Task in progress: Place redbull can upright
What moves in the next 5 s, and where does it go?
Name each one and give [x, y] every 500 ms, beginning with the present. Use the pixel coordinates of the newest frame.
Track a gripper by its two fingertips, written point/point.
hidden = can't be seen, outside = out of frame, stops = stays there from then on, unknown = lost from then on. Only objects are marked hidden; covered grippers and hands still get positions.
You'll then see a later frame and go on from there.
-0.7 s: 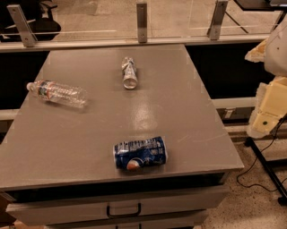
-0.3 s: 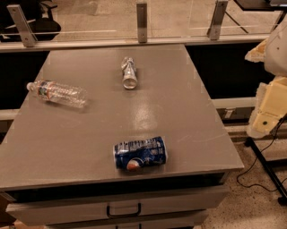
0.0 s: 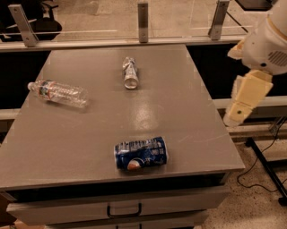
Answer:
dented silver and blue Red Bull can: [130, 73] [130, 73] [130, 73] [130, 73] [130, 73] [130, 73] [130, 73] [130, 73] [131, 72] [135, 68] [144, 57]
robot gripper with yellow fingers: [230, 123]/[229, 54] [186, 95]/[199, 43] [161, 80]/[182, 39] [146, 71]/[172, 39] [132, 68]/[165, 44] [119, 68]/[160, 50] [105, 68]/[155, 56] [108, 69]/[154, 62] [117, 72]/[146, 67] [126, 69]/[144, 65] [134, 55]/[153, 51]

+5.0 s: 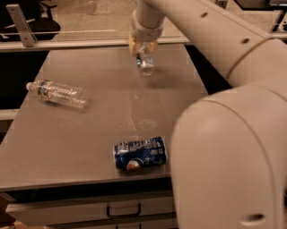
dented silver and blue Red Bull can: [144, 57] [147, 54] [150, 50] [147, 45] [144, 40] [144, 38] [148, 44] [152, 49] [157, 53] [160, 57] [162, 61]
robot gripper with yellow fingers: [134, 55]/[153, 51] [136, 49]/[150, 45] [139, 44]/[147, 38] [136, 39]/[144, 34] [134, 34]/[141, 29] [134, 33]/[141, 28] [139, 39]/[147, 33] [144, 45]/[152, 38] [149, 50]/[157, 42] [153, 53]/[160, 45] [154, 57]/[162, 48]

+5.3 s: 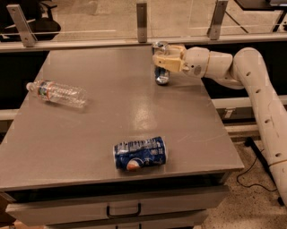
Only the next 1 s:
robot gripper with yellow fingers: [154, 59]/[162, 51] [155, 66]/[162, 51] [159, 76]/[164, 46]

